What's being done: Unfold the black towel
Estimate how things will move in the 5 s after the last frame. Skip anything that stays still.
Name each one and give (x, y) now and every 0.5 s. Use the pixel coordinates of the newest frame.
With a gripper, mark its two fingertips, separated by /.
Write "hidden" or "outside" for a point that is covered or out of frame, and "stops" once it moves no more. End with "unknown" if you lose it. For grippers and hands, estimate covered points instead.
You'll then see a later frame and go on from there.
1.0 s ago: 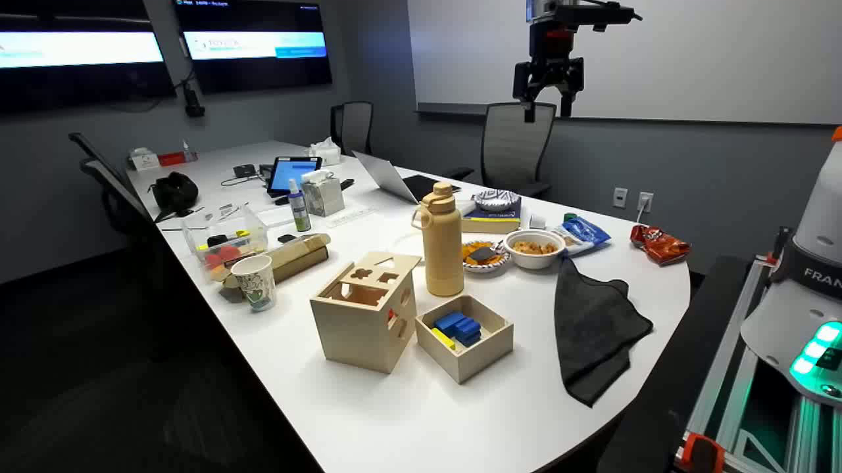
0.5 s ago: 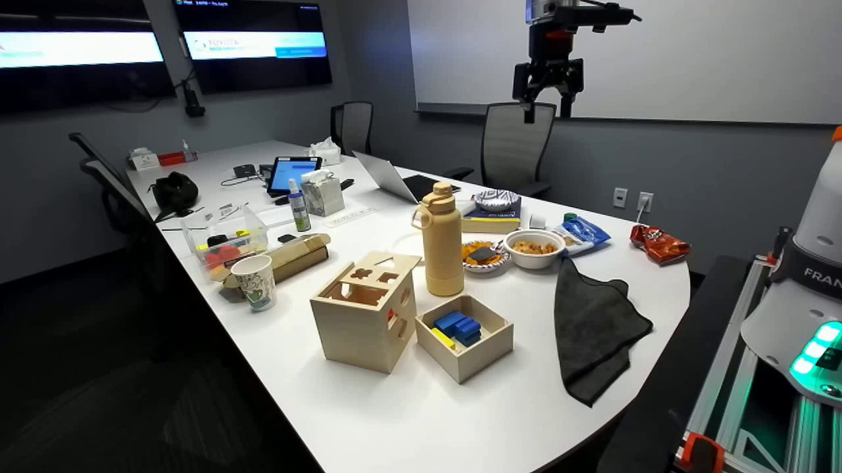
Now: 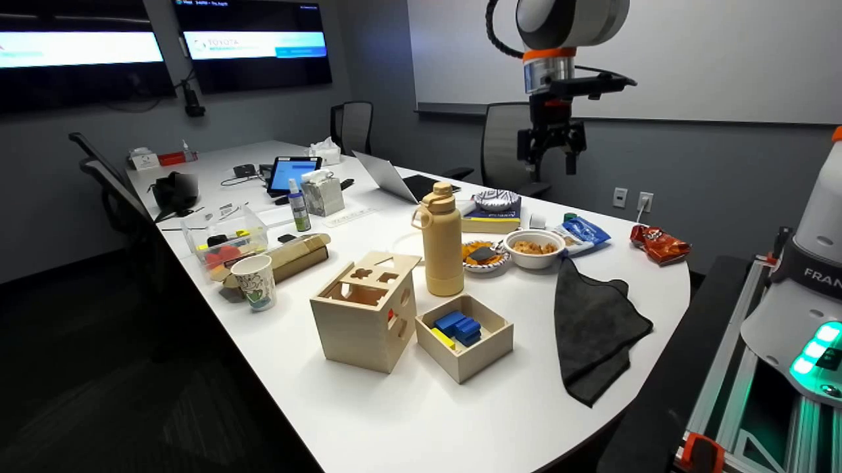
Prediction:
black towel: (596, 327) (596, 327) (596, 327) (596, 327) (596, 327) (596, 327) (598, 327) (602, 327) (613, 328) stops
gripper: (570, 174)/(537, 181) (602, 228)/(565, 236) (626, 259)/(585, 264) (634, 278)/(594, 282) (639, 292)/(600, 295) (634, 305)/(595, 307) (638, 312)/(599, 314) (639, 315)/(601, 315) (636, 315)/(621, 315) (645, 304)/(616, 306) (636, 300)/(610, 302)

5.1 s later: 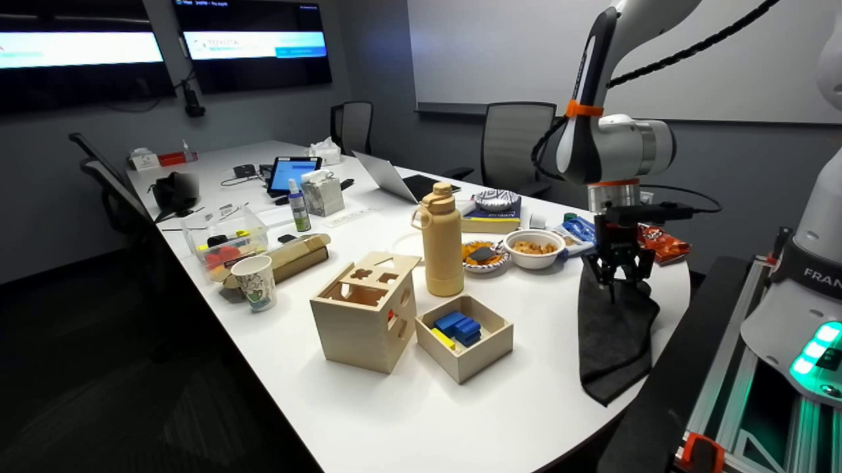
black towel: (614, 328) (614, 329) (613, 330) (606, 326) (594, 323) (586, 321) (583, 321) stops
gripper: (633, 300)/(611, 303) (618, 300)/(617, 300) (596, 290)/(596, 290) (565, 281)/(565, 281) (542, 285)/(542, 284) (525, 289)/(524, 289) (524, 289)/(510, 285) (525, 288)/(491, 279) (521, 295)/(487, 283) (516, 295)/(483, 280) (508, 291)/(478, 275)

